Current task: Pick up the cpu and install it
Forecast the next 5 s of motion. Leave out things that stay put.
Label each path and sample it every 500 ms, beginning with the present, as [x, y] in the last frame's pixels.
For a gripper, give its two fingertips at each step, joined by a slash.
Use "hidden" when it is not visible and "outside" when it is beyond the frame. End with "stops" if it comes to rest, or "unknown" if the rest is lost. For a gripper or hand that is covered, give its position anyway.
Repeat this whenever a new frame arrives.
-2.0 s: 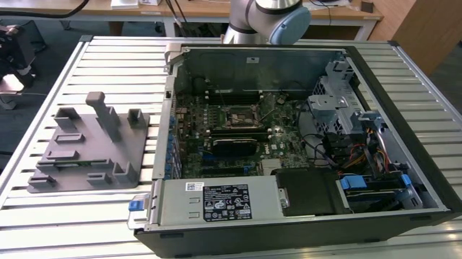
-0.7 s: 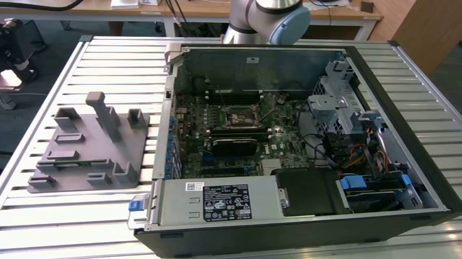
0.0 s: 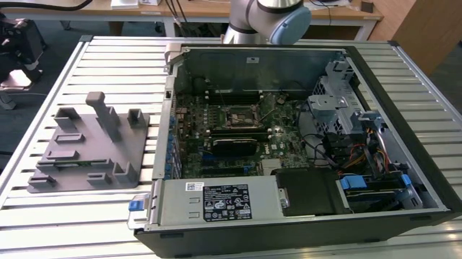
square silver CPU: [15, 80] [21, 80] [26, 80] [30, 80] [34, 80] [38, 80] [41, 80] [45, 80] [47, 80] [50, 80] [53, 80]
gripper: [41, 87]/[14, 87] [47, 87]/[20, 87] [51, 87]/[24, 87] [55, 87]/[28, 87] [59, 87]/[32, 87] [62, 87]/[35, 87] [65, 87]/[38, 87] [68, 87]/[41, 87] [71, 87]/[44, 87] [73, 87]/[47, 87] [76, 87]/[50, 87]

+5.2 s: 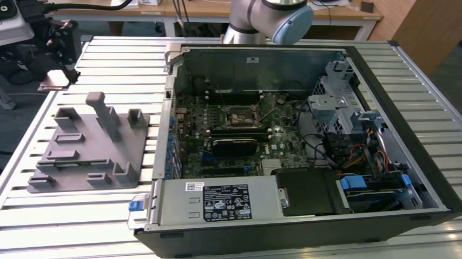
square silver CPU: [55, 80] [58, 80] [61, 80] [64, 80] [68, 80] [71, 80] [74, 80] [78, 80] [81, 80] [84, 80] [88, 80]
gripper: [77, 87]/[51, 87] [80, 87]/[54, 87] [83, 87]/[57, 87] [86, 87]/[60, 87] [89, 87]/[63, 86] [92, 87]/[66, 86] [95, 87]/[69, 86] [98, 87]/[72, 86] [101, 87]/[75, 86] [105, 87]/[79, 86] [108, 87]/[82, 86]

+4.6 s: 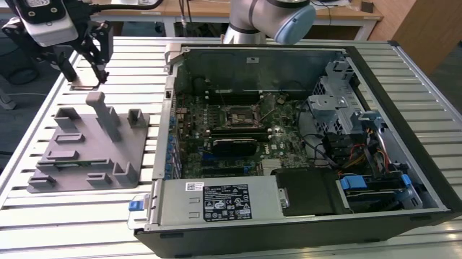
square silver CPU: [85, 80] [89, 80] [93, 80] [97, 80] [103, 80] [108, 80] [114, 80] [119, 80] [124, 80] [129, 80] [133, 80]
gripper: [105, 87]/[80, 86] [109, 87]/[83, 86] [113, 87]/[87, 86] [116, 86]/[90, 86] [120, 86]/[95, 86] [125, 86]/[100, 86] [132, 86]/[106, 86] [138, 86]/[112, 86] [143, 86]/[117, 86] [147, 86]/[121, 86] [150, 86]/[125, 86]

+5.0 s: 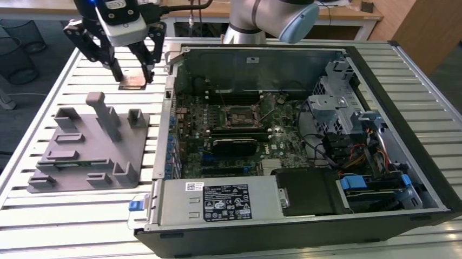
square silver CPU: [133, 80] [136, 80] [140, 80] [143, 80] [147, 80] [151, 80] [155, 80] [161, 80] [166, 80] [172, 80] [177, 80]
gripper: [150, 86]/[125, 86] [154, 86]/[129, 86] [157, 86]/[132, 86] [160, 86]/[135, 86] [163, 86]/[138, 86] [167, 86]/[142, 86] [171, 86]/[147, 86] [176, 86]/[152, 86] [182, 86]/[158, 86] [187, 86]/[163, 86] [192, 86]/[168, 86]

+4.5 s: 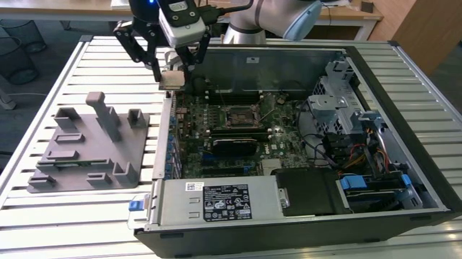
square silver CPU: [172, 80] [177, 80] [182, 80] [188, 80] [193, 80] [198, 80] [203, 80] [207, 80] [212, 80] [218, 80] [223, 80]
gripper: [187, 86]/[163, 86] [192, 86]/[168, 86] [197, 86]/[173, 86] [202, 86]/[178, 85] [207, 86]/[183, 85] [212, 86]/[188, 85] [217, 86]/[193, 85] [221, 86]/[197, 85] [226, 85]/[202, 85] [231, 85]/[207, 85] [236, 85]/[212, 85]

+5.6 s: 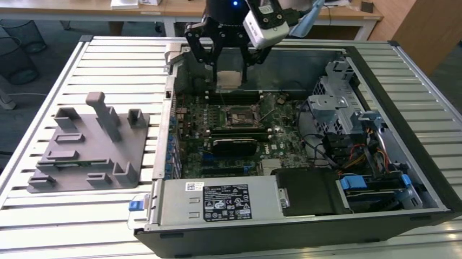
square silver CPU: [229, 80] [233, 79] [237, 77] [239, 73] [241, 70] [246, 70] [250, 69] [253, 69] [255, 69] stops
gripper: [241, 85]/[217, 85] [245, 85]/[222, 85] [248, 82]/[225, 82] [249, 78]/[227, 78] [251, 75]/[229, 74] [256, 74]/[233, 74] [260, 74]/[238, 74] [262, 74]/[240, 74] [264, 74]/[242, 74] stops

